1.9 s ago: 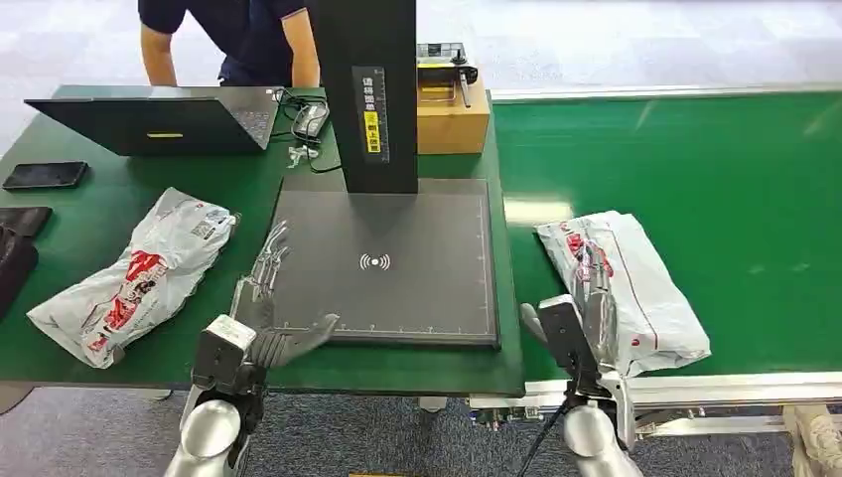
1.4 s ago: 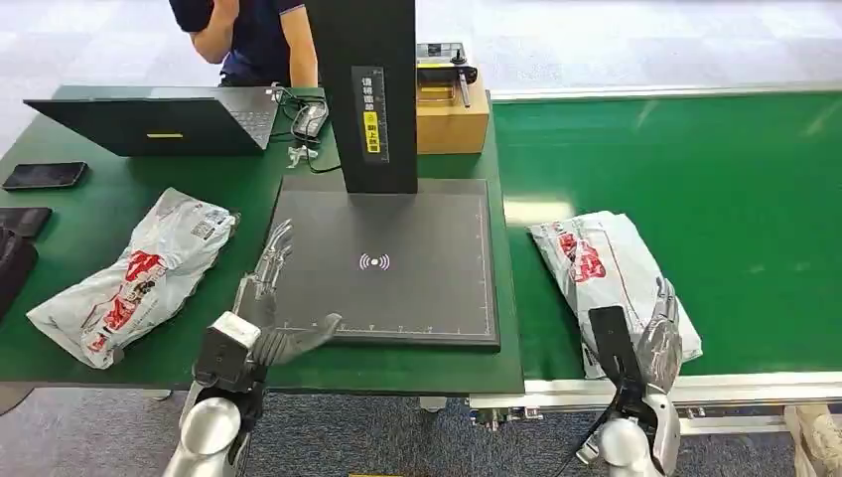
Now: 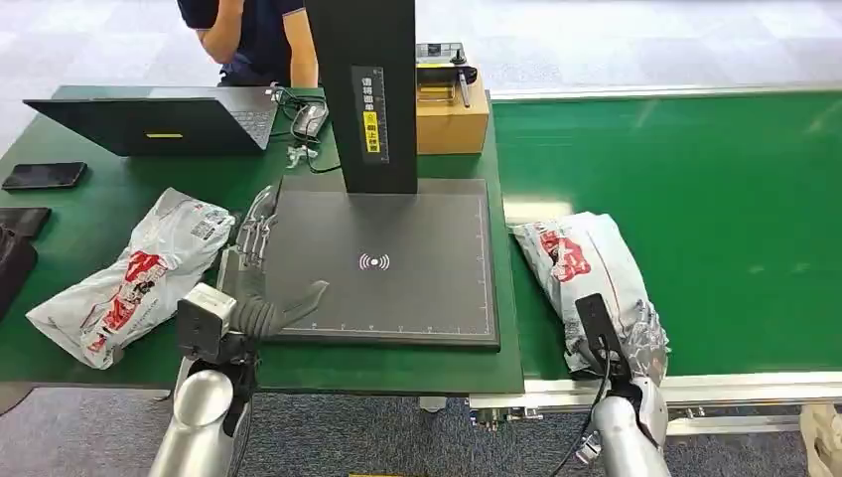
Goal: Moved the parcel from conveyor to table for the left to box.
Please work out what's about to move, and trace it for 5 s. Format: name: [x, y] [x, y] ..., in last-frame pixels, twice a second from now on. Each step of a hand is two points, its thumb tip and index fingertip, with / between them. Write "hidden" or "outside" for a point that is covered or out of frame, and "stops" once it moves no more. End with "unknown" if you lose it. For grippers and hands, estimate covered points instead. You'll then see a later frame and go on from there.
white plastic parcel with red print: [591, 293] [580, 283] [572, 272] [568, 270] [580, 263] [556, 253] [501, 247] [464, 250] [446, 256] [432, 265] [393, 269]
left robot hand: [326, 283]/[272, 187] [320, 280]/[264, 188] [316, 280]/[258, 191] [314, 283]/[257, 195] [317, 285]/[260, 196] [321, 285]/[263, 198] [320, 286]/[261, 200] [313, 295]/[252, 213] [307, 304]/[245, 227] [303, 294]/[241, 217] [314, 280]/[254, 194]
right robot hand: [588, 340]/[643, 304] [575, 327]/[625, 291] [566, 317]/[606, 288] [566, 308]/[602, 281] [586, 296]/[624, 264] [591, 286]/[621, 243] [566, 282]/[586, 226] [522, 279]/[540, 218] [499, 272]/[513, 215] [483, 282]/[504, 231] [445, 292]/[464, 240]

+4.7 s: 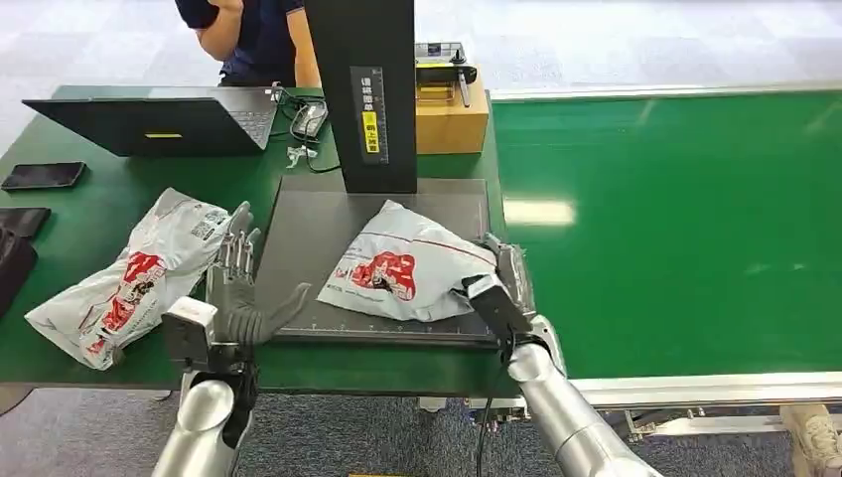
white plastic parcel with red print: [405, 266] [384, 271] [387, 273] [391, 276] [378, 281] [378, 282] [378, 282] [378, 282] [378, 282] [380, 283] [387, 286]
left robot hand: [309, 285]/[247, 203] [317, 277]/[259, 188] [320, 278]/[263, 192] [317, 291]/[258, 212] [313, 298]/[254, 215] [311, 300]/[254, 216] [319, 303]/[267, 215] [341, 310]/[299, 214] [358, 318]/[347, 217] [373, 321]/[388, 226] [381, 316]/[405, 237]
right robot hand: [460, 289]/[485, 237] [435, 294]/[450, 241] [439, 290]/[447, 236] [451, 299]/[489, 211] [434, 310]/[461, 225] [460, 293]/[504, 210] [484, 285]/[544, 207] [503, 293]/[577, 220] [514, 301]/[594, 230] [519, 308]/[602, 236] [522, 308]/[607, 237]
person's right hand: outside outside outside outside outside outside outside [199, 65]/[171, 74] [216, 80]/[185, 87] [227, 92]/[195, 97] [228, 95]/[196, 98]

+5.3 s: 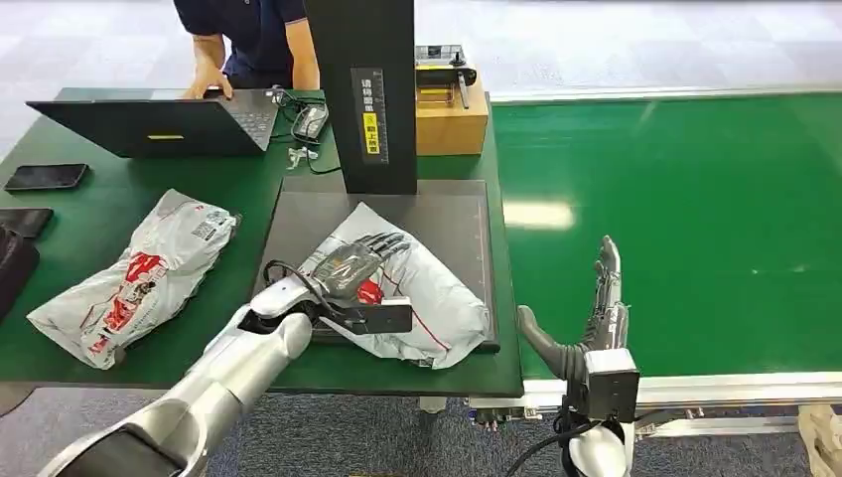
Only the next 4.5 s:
white plastic parcel with red print: [392, 289] [387, 287] [407, 277] [385, 246] [305, 221] [239, 210] [194, 213] [217, 250] stops
left robot hand: [383, 312]/[409, 244] [376, 293]/[389, 254] [383, 278]/[379, 241] [349, 258]/[329, 211] [259, 270]/[230, 195] [197, 207]/[146, 146] [160, 158]/[87, 103] [213, 159]/[127, 88] [264, 188]/[188, 108] [308, 236]/[246, 145]
right robot hand: [522, 307]/[608, 236] [524, 299]/[610, 227] [520, 304]/[604, 227] [517, 314]/[603, 236] [514, 318]/[599, 240] [504, 312]/[586, 233] [497, 307]/[577, 228] stops
person's right hand: [230, 96]/[197, 99] [210, 67]/[187, 70] outside outside outside outside outside outside outside outside

